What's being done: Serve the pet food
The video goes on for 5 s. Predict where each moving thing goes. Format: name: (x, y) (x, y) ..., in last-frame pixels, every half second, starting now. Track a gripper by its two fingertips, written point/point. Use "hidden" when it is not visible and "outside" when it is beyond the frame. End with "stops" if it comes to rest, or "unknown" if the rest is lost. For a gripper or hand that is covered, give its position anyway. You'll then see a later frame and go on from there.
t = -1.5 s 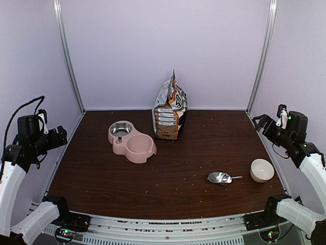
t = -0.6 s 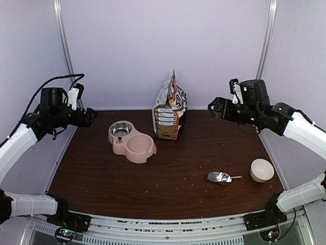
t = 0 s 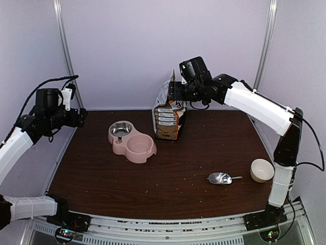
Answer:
pet food bag: (170, 110) (170, 110) (170, 111) (174, 111) (187, 123) (191, 134) (193, 144) (191, 149) (191, 151) stops
left gripper: (87, 112)/(85, 118) (88, 114)/(86, 120) (89, 116)/(88, 122) (89, 116)/(88, 121) (89, 116)/(88, 121) (89, 116)/(88, 122) (86, 115)/(85, 121) (82, 112)/(81, 120) (79, 111)/(78, 119) (94, 118)/(92, 122) (132, 121)/(131, 124)
right gripper: (170, 86)/(169, 97) (167, 89)/(167, 99) (164, 92)/(165, 100) (169, 93)/(170, 101) (191, 104)/(192, 111) (200, 118)/(201, 125) (206, 133)/(206, 139) (199, 141)/(200, 146) (194, 140)/(199, 153) (200, 131)/(206, 142) (211, 124)/(213, 128)

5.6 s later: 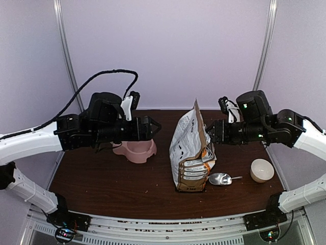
pet food bag: (192, 152) (192, 152) (192, 152) (192, 152) (191, 152) (191, 152) (190, 154) (190, 155) (189, 157) (188, 158) (188, 160)
left gripper: (161, 126)/(161, 128) (171, 127)/(170, 129) (176, 128)/(176, 130) (177, 129)/(177, 132) (177, 129)/(177, 131) (176, 128)/(176, 130) (178, 130)/(178, 132) (180, 132)/(180, 134) (182, 134)/(182, 136) (184, 137)/(184, 139) (186, 139)/(186, 141)
right gripper: (206, 130)/(207, 133) (205, 130)/(206, 133) (205, 131)/(206, 133) (206, 134)/(206, 136) (204, 136)/(204, 138) (200, 137)/(200, 140) (199, 141)/(200, 143) (198, 144)/(199, 146) (197, 147)/(198, 150) (196, 150)/(197, 153) (196, 153)/(196, 156)

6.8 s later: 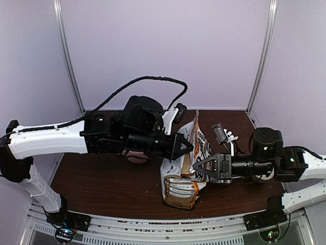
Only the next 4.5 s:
left gripper: (193, 146)/(193, 149) (193, 146)/(192, 148) (192, 146)/(192, 148) (192, 146)/(191, 148) (191, 145)/(190, 147) (189, 145)/(189, 147) (188, 145)/(187, 147) (186, 145)/(185, 147) (183, 144)/(182, 146) (181, 143)/(180, 146)
right gripper: (193, 165)/(193, 167) (199, 152)/(200, 155) (204, 140)/(205, 142) (196, 137)/(197, 139) (191, 136)/(192, 139) (189, 139)/(189, 141) (188, 141)/(189, 143) (190, 143)/(191, 145) (192, 144)/(193, 146) (194, 145)/(194, 147)

